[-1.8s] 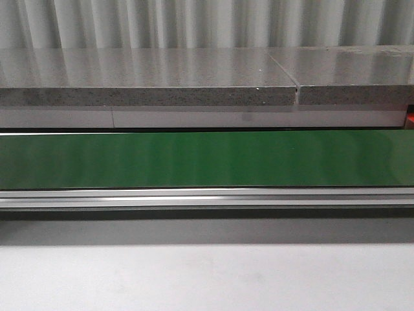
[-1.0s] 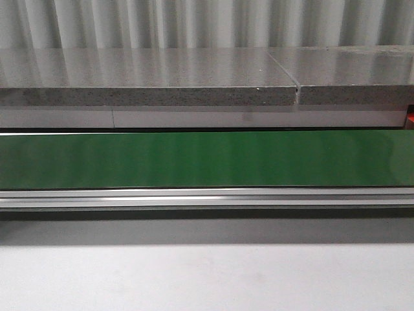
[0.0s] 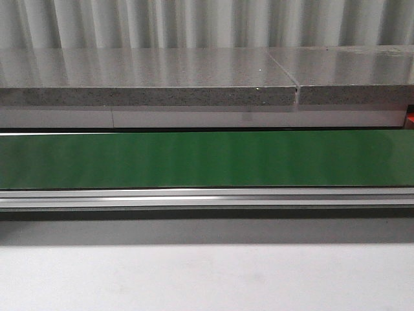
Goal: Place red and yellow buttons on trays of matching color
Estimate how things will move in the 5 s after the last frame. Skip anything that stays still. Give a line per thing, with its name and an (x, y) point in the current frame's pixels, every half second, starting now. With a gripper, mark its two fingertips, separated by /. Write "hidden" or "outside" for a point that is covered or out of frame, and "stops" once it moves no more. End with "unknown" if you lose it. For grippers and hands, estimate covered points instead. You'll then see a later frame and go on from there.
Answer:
red push button: hidden (0, 155) (8, 137) (31, 136) (53, 136) (74, 135) (98, 135) (124, 135) (146, 135) (173, 135) (192, 134)
yellow push button: hidden hidden hidden hidden hidden hidden hidden hidden hidden (1, 139) (9, 133)

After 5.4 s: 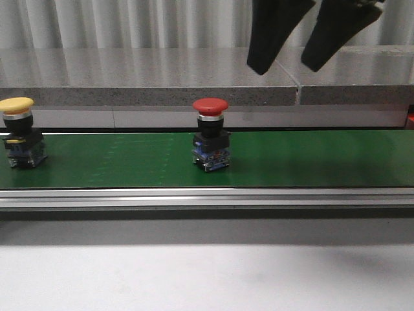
red push button: (211, 134) (236, 134) (279, 96) (305, 73) hidden hidden hidden hidden hidden hidden hidden
yellow push button: (23, 132) (46, 132) (67, 132) (89, 131) (112, 131) (135, 131) (159, 130) (179, 130) (202, 130) (226, 130) (249, 130)
black gripper: (257, 70)/(310, 67) (217, 133)/(265, 124) (264, 93)/(296, 90) (292, 69)/(314, 70) outside outside outside outside outside outside outside

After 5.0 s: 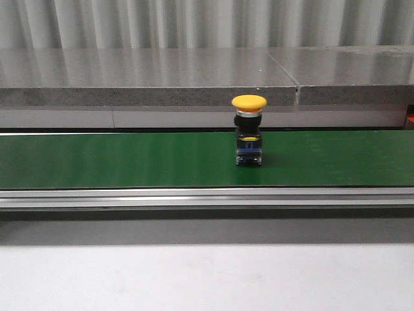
yellow push button: (249, 130) (273, 129) (296, 129) (323, 127) (369, 116) (406, 108) hidden hidden hidden hidden hidden
black gripper: outside (376, 74)/(403, 74) (308, 111)/(353, 108) (304, 116)/(339, 112) (348, 101)/(381, 99) (384, 89)/(413, 89) outside outside outside outside outside

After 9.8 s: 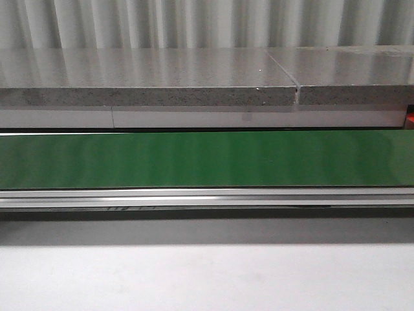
red push button: hidden hidden hidden hidden hidden hidden hidden hidden hidden (7, 140) (24, 137)

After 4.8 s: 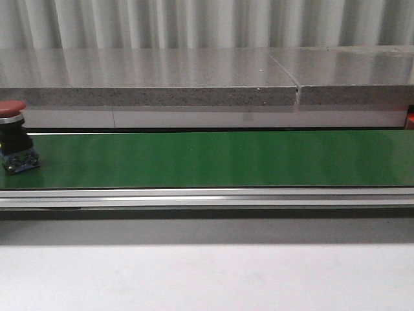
red push button: (14, 137) (38, 137) (62, 136) (88, 136) (111, 136) (138, 135) (164, 135) (187, 135) (210, 135) (233, 135) (259, 134)
yellow push button: hidden hidden hidden hidden hidden hidden hidden hidden hidden (2, 145) (16, 142)

